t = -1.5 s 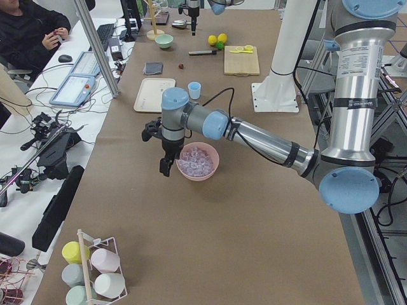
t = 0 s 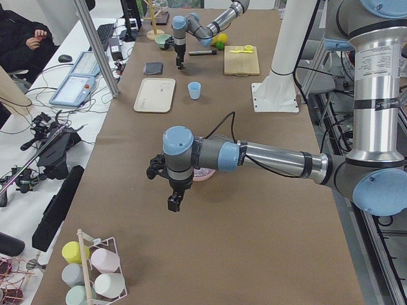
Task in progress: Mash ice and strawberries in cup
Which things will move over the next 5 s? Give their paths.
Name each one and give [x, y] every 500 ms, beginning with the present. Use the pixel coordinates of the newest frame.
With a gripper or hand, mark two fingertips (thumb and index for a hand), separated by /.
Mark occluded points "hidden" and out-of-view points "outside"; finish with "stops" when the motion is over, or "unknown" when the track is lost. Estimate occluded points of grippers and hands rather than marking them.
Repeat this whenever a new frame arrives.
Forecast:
red strawberry: [181, 66] [184, 70] [186, 74] [189, 78] [192, 82] [193, 84] hidden hidden hidden hidden hidden
hand on the left: [36, 38]/[39, 42] outside outside outside outside outside outside outside outside outside [29, 33]/[33, 37]
hand on the right: [36, 32]/[38, 37] [43, 36]/[45, 41] [49, 40]/[52, 44] [54, 43]/[57, 47] stops
robot's left gripper: [177, 209]/[188, 190] [177, 210]/[188, 190] [177, 210]/[188, 191] [176, 210]/[187, 190] [176, 209]/[187, 190] [176, 209]/[187, 190] [178, 211]/[188, 191] [188, 217]/[193, 195] [187, 217]/[192, 195] [188, 219]/[194, 198] [188, 222]/[194, 201]
robot's right gripper: [180, 70]/[183, 63] [181, 71]/[183, 67] [181, 69]/[181, 67] [191, 83]/[191, 81] [193, 85]/[194, 83] [193, 85]/[195, 79] [191, 74]/[194, 67] [189, 58]/[191, 51] [193, 53]/[193, 46] [195, 53]/[195, 46] [196, 53]/[196, 46]

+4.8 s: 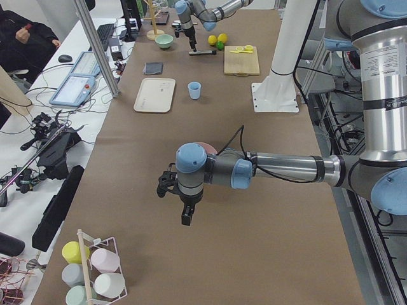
steel muddler with black tip: [202, 53] [202, 53] [202, 53] [202, 53] [196, 49] [190, 46] [188, 47] [188, 51] [188, 55] [189, 61] [189, 66]
hand on the left: [26, 28]/[30, 32] [33, 38]/[37, 42] [40, 48]/[43, 51] [46, 58]/[50, 60] stops
robot's left gripper: [188, 222]/[194, 200] [188, 222]/[194, 201] [188, 223]/[194, 202] [189, 224]/[195, 202] [189, 224]/[195, 202] [189, 225]/[195, 203] [192, 228]/[197, 206] [194, 231]/[199, 208] [199, 231]/[202, 209] [201, 231]/[204, 208] [204, 232]/[207, 209]
robot's right gripper: [196, 53]/[196, 46] [196, 55]/[196, 48] [197, 56]/[197, 51] [198, 56]/[198, 52] [199, 57]/[199, 54] [190, 54]/[190, 52] [180, 40]/[179, 38] [180, 39]/[179, 37] [184, 52]/[182, 50] [187, 57]/[185, 56] [187, 62]/[185, 60]

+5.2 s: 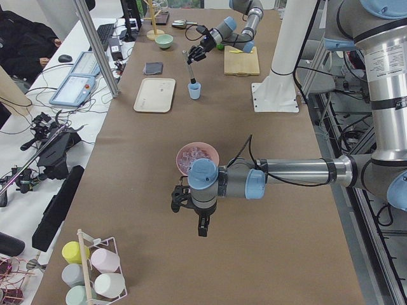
steel muddler with black tip: [189, 67] [189, 69] [189, 71] [188, 72] [191, 64] [194, 56] [197, 49] [201, 45] [199, 47] [197, 48] [198, 50]
hand on the right: [55, 42]/[58, 46] [48, 36]/[50, 40] [41, 29]/[41, 33] [34, 23]/[32, 26] outside outside outside outside outside outside outside
robot's left gripper: [204, 232]/[207, 209] [204, 232]/[208, 209] [205, 232]/[208, 210] [205, 232]/[208, 210] [205, 232]/[208, 210] [205, 232]/[208, 210] [204, 232]/[208, 209] [202, 231]/[207, 208] [200, 227]/[205, 205] stops
robot's right gripper: [187, 65]/[185, 63] [188, 70]/[186, 68] [187, 67]/[185, 65] [186, 69]/[184, 67] [185, 70]/[183, 68] [185, 56]/[183, 55] [193, 47]/[193, 45] [196, 47]/[196, 45] [194, 48]/[194, 46] [193, 51]/[193, 49] [194, 54]/[194, 52]

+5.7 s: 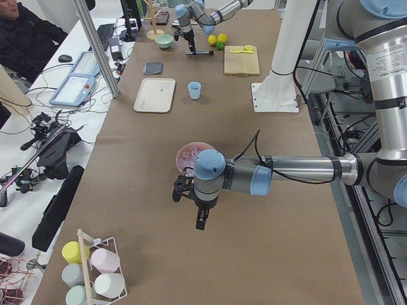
hand on the left: outside outside outside [2, 38]/[4, 41] [19, 44]/[22, 47] [37, 51]/[40, 52] [50, 55]/[53, 56] outside outside outside outside
robot's left gripper: [201, 226]/[207, 204] [202, 227]/[207, 205] [202, 227]/[207, 205] [202, 226]/[207, 204] [198, 221]/[201, 199] stops
robot's right gripper: [195, 56]/[195, 53] [188, 51]/[188, 45] [183, 32]/[183, 26] [198, 18]/[199, 13] [212, 12]/[212, 6] [218, 10]/[218, 5] [218, 9]/[219, 4] [217, 9]/[218, 3] stops

